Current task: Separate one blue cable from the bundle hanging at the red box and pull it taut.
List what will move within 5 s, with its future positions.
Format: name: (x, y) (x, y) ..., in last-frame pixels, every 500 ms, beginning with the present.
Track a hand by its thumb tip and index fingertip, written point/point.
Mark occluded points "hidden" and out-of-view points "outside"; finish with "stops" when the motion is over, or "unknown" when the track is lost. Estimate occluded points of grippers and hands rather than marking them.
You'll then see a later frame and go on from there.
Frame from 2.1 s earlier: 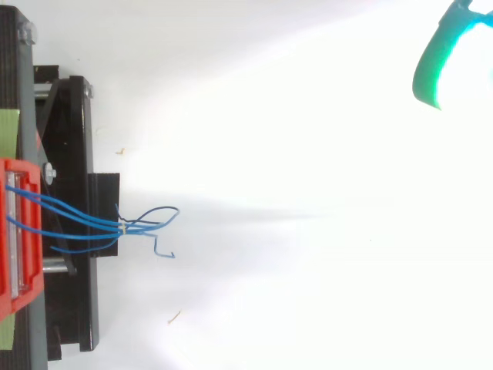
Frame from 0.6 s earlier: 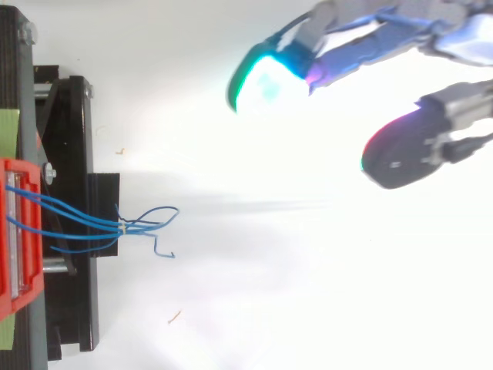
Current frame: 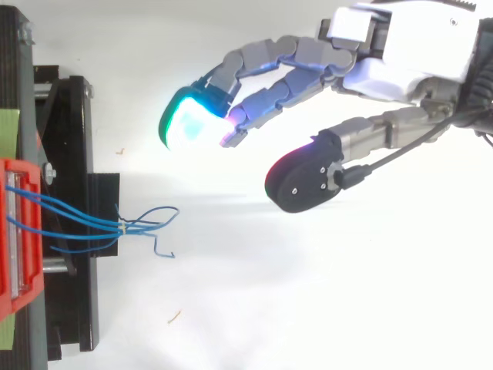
blue cable: (108, 219) (108, 219) (108, 219) (109, 219) (110, 220) (110, 221) (109, 221) (109, 220) (110, 220) (113, 215) (117, 211)
blue cable: (99, 227) (99, 227) (99, 227) (99, 227) (100, 228) (101, 228) (100, 228) (99, 227) (100, 227) (103, 222) (108, 218)
blue cable: (99, 237) (99, 237) (99, 237) (99, 237) (99, 237) (99, 237) (99, 237) (99, 237) (100, 236) (102, 230) (108, 228)
five-fingered robot hand: (267, 196)/(178, 149) (217, 200)/(150, 170) (177, 221)/(117, 199) (172, 233)/(113, 215) (174, 242)/(117, 227) (172, 252)/(120, 237) (167, 260)/(116, 242) (156, 272)/(107, 254) (141, 284)/(101, 268) (137, 273)/(102, 264) (134, 256)/(100, 250)

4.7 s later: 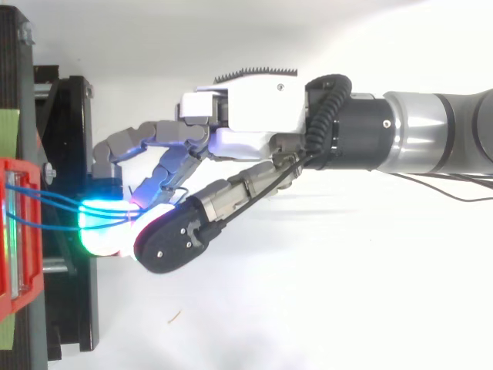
blue cable: (115, 210) (119, 212) (123, 219) (126, 228) (129, 226) (131, 219) (133, 217) (134, 217) (135, 218) (135, 214) (135, 210)
blue cable: (104, 216) (110, 219) (115, 226) (117, 234) (118, 233) (120, 228) (121, 225) (121, 227) (123, 230) (123, 224) (123, 221)
blue cable: (103, 226) (110, 229) (115, 236) (117, 245) (119, 244) (122, 238) (125, 236) (127, 243) (130, 261) (126, 256) (125, 253)
five-fingered robot hand: (137, 261)/(102, 254) (132, 253)/(99, 248) (132, 257)/(99, 249) (141, 273)/(106, 258) (148, 277)/(113, 260) (145, 270)/(114, 260) (137, 254)/(116, 259) (136, 261)/(120, 260) (159, 288)/(130, 264) (143, 263)/(126, 258) (128, 234)/(122, 253)

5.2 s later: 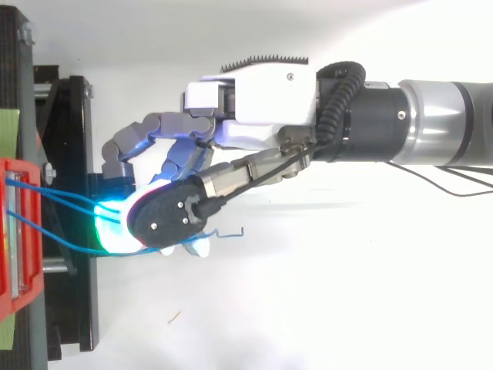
blue cable: (123, 222) (125, 224) (126, 227) (127, 229) (128, 229) (129, 229) (131, 226) (132, 224) (134, 224) stops
blue cable: (125, 252) (126, 252) (128, 252) (130, 253) (130, 256) (132, 253) (133, 253) (134, 254) (135, 258) stops
five-fingered robot hand: (129, 230)/(121, 253) (142, 251)/(124, 254) (156, 272)/(128, 256) (167, 289)/(131, 258) (167, 290)/(132, 258) (168, 285)/(137, 260) (154, 262)/(142, 256) (161, 272)/(146, 254) (172, 286)/(156, 256) (162, 277)/(157, 255) (177, 290)/(162, 256)

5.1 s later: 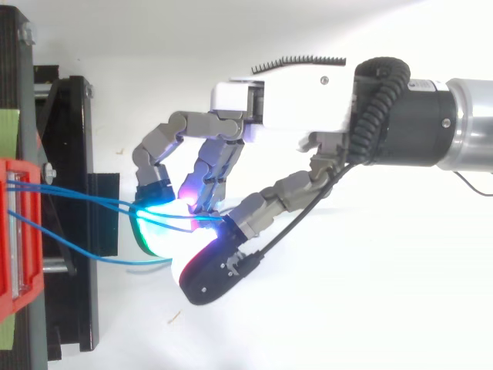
blue cable: (143, 210) (143, 209) (143, 213) (143, 208) (143, 198) (143, 197) (143, 202) (143, 208) (145, 212) (148, 218) (152, 226)
blue cable: (134, 220) (132, 218) (128, 225) (116, 230) (106, 230) (101, 228) (99, 224) stops
blue cable: (136, 260) (132, 263) (132, 266) (124, 270) (102, 279) (91, 284) (87, 288) (84, 292) (84, 294) stops
five-fingered robot hand: (182, 294)/(163, 257) (150, 242)/(159, 253) (158, 262)/(156, 251) (173, 277)/(158, 251) (153, 235)/(158, 245) (147, 224)/(156, 238) (151, 233)/(154, 232) (155, 241)/(155, 231) (159, 247)/(157, 233) (164, 253)/(160, 239) (169, 261)/(165, 247)

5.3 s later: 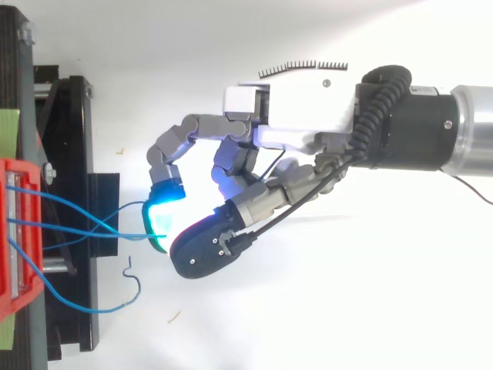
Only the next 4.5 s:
blue cable: (154, 230) (154, 235) (154, 239) stops
five-fingered robot hand: (173, 266)/(168, 252) (174, 270)/(168, 258) (175, 275)/(168, 263) stops

